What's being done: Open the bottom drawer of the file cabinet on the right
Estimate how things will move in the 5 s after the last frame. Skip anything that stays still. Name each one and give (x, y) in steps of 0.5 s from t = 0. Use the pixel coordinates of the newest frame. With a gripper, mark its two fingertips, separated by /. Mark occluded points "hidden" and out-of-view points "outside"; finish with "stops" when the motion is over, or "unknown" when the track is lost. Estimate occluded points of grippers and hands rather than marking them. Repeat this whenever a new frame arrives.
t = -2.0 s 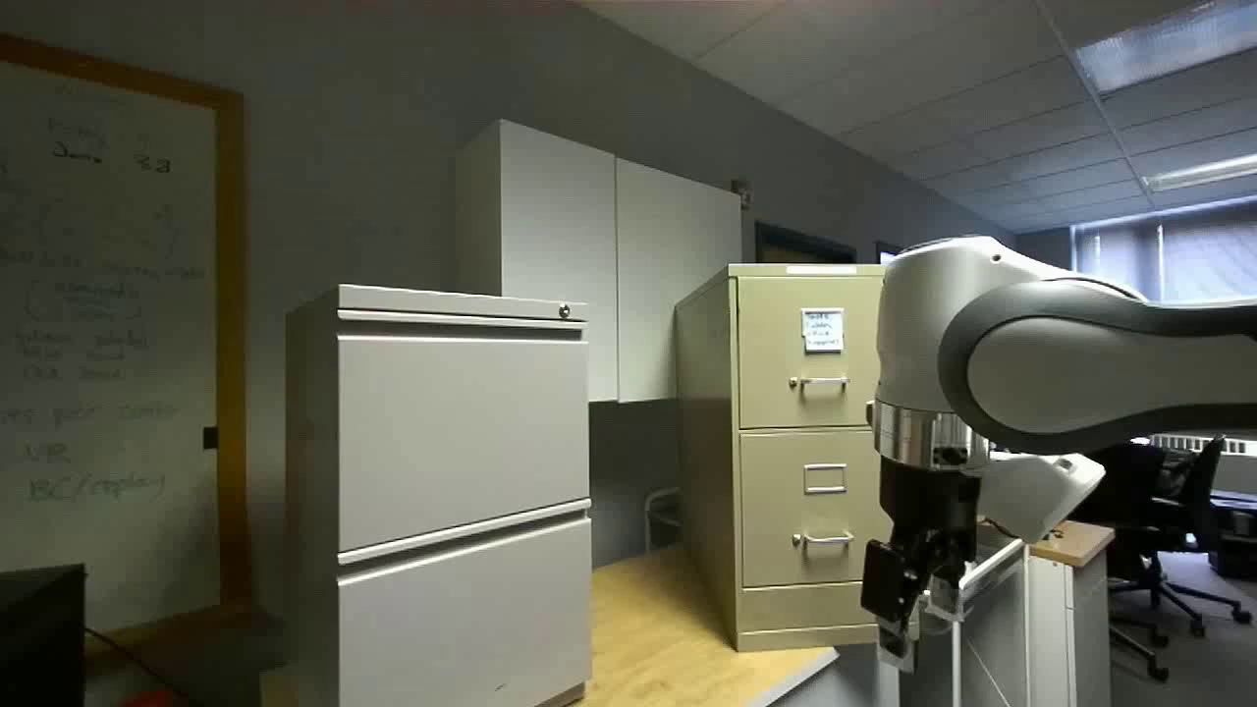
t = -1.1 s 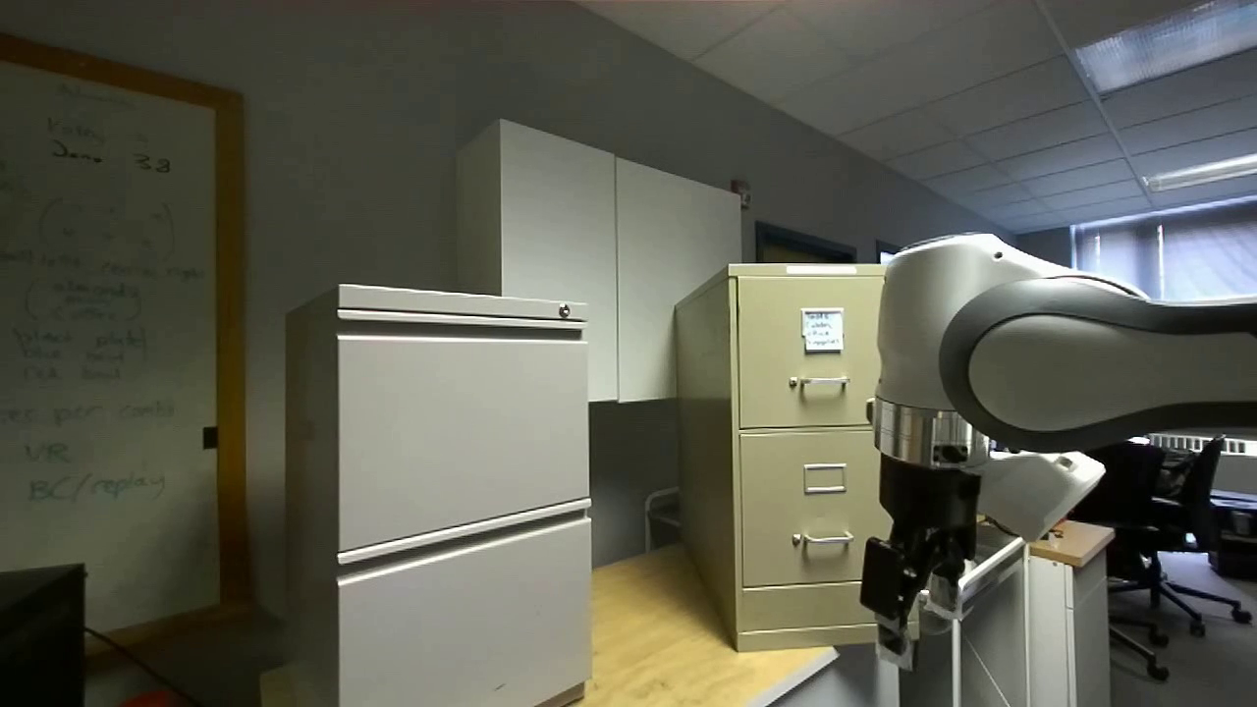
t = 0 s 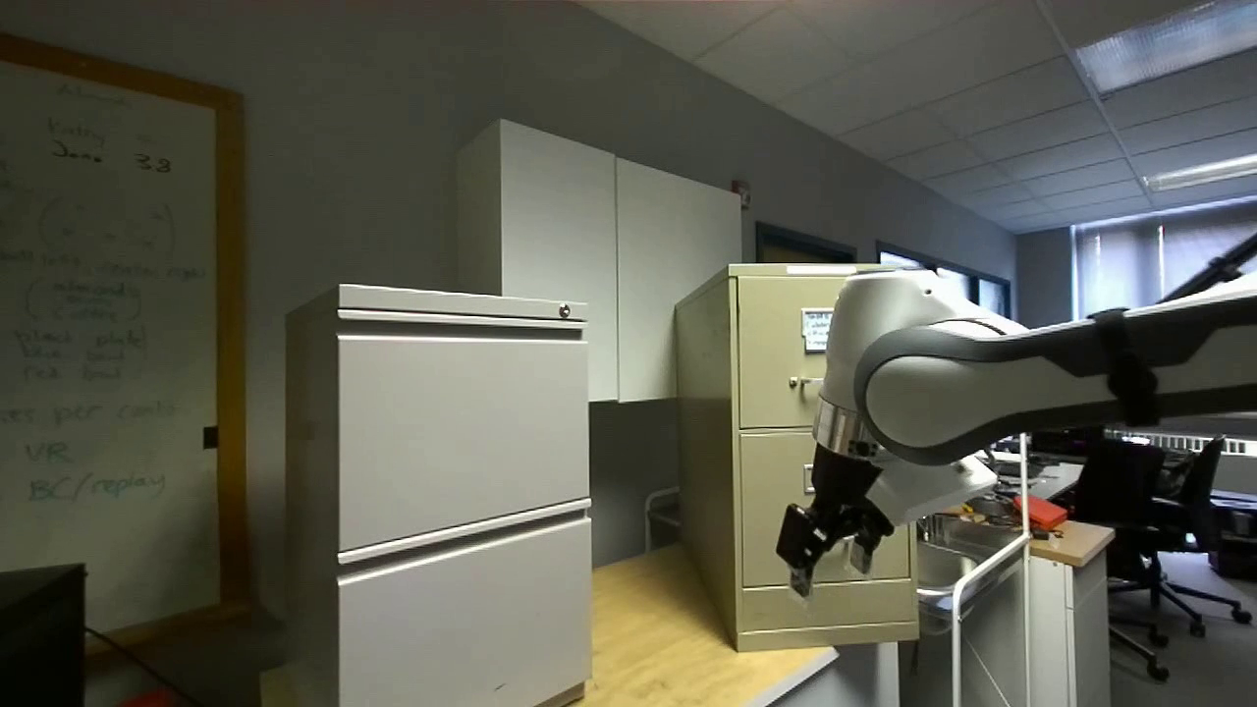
gripper: (859, 567)/(804, 588) (854, 537)/(798, 540) (869, 524)/(816, 519) (895, 517)/(844, 508) (890, 526)/(841, 515) (881, 527)/(834, 514) (881, 527)/(834, 514) (881, 526)/(835, 514) (869, 548)/(823, 541) (865, 546)/(822, 541) (848, 546)/(823, 541)

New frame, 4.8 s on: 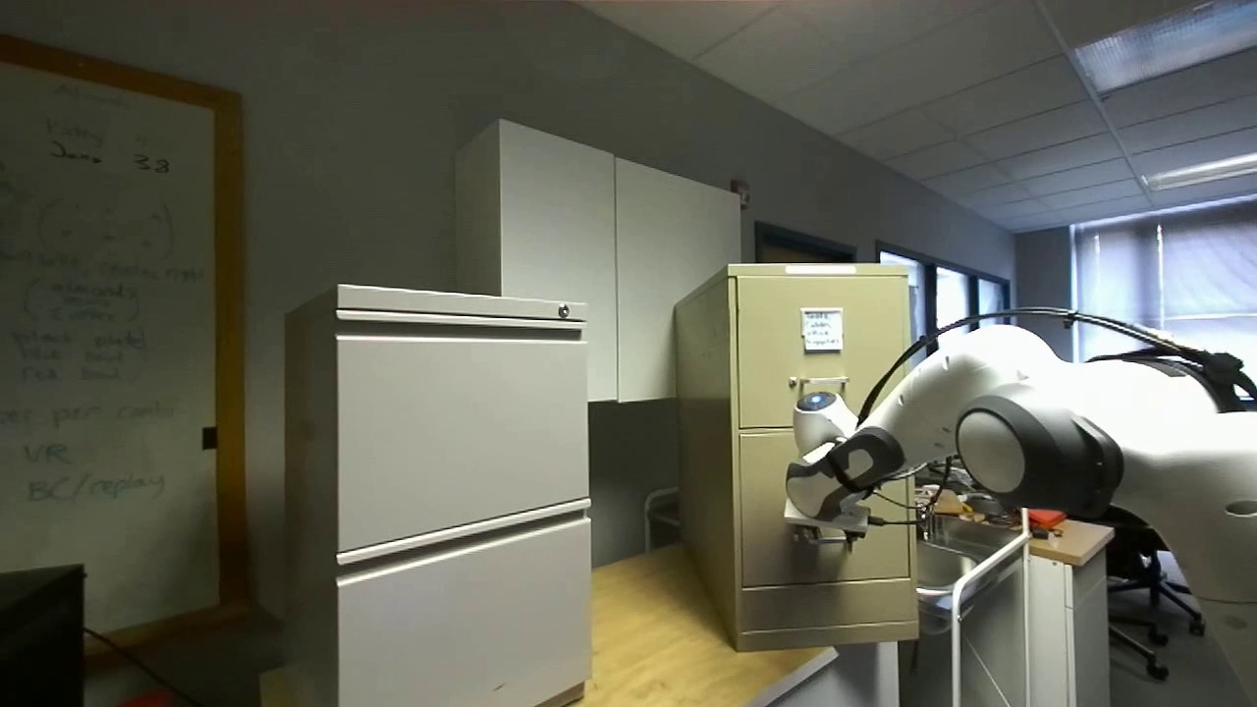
beige file cabinet drawer: (825, 507) (825, 507) (825, 507) (825, 507) (825, 507) (825, 507) (825, 507) (826, 508) (839, 520) (857, 536) (876, 553)
gripper: (851, 545)/(823, 541) (843, 547)/(821, 541) (839, 547)/(821, 541) (839, 547)/(821, 541) (838, 548)/(820, 541) (838, 548)/(820, 541) (840, 547)/(822, 539) (842, 547)/(824, 540) (866, 563)/(847, 555) (911, 593)/(888, 583) (947, 621)/(920, 610)

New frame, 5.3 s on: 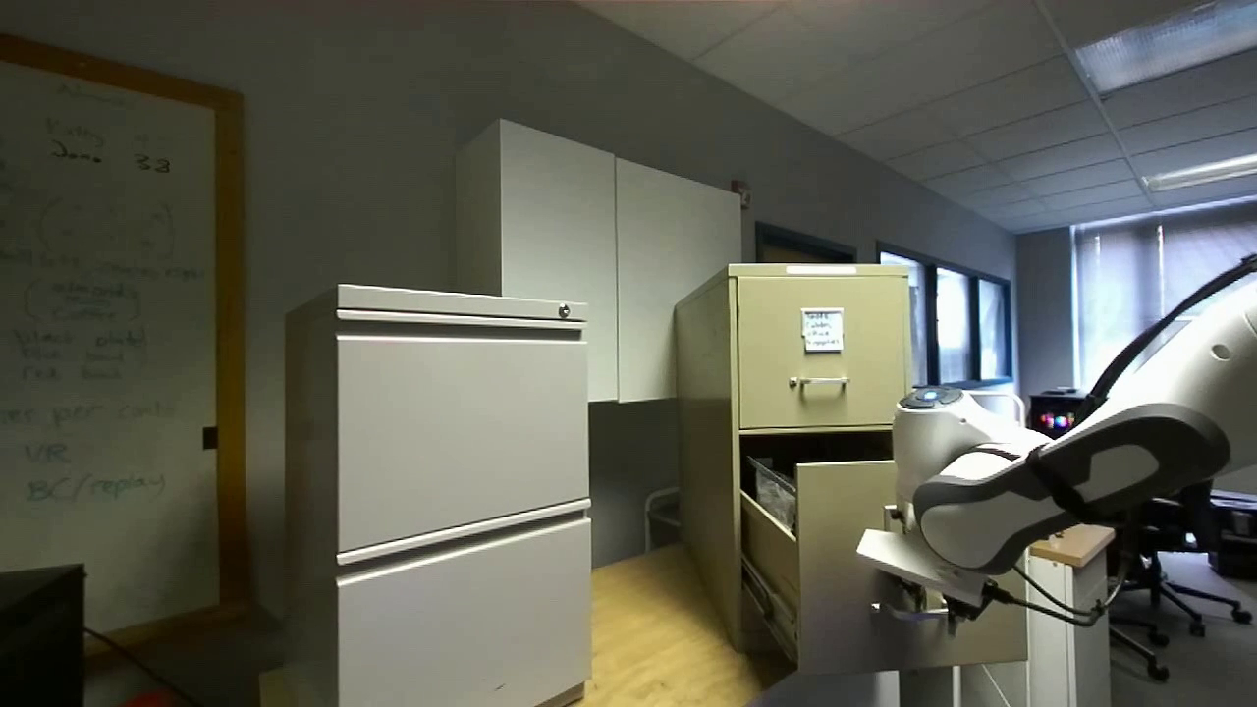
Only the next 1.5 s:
gripper: (954, 626)/(926, 614) (973, 636)/(930, 617) (999, 651)/(932, 616) (1010, 650)/(942, 610)

